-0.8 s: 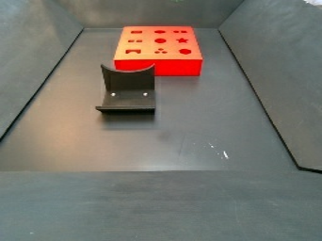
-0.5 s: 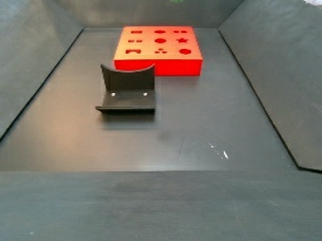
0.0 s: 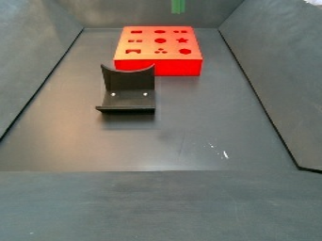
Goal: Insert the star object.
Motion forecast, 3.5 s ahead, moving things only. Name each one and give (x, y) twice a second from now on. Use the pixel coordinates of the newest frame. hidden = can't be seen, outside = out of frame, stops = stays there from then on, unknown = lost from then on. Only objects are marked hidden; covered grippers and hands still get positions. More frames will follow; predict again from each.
green star peg: (178, 6) (180, 12) (180, 13) (181, 15) (183, 18) (184, 21) (184, 23) (185, 24)

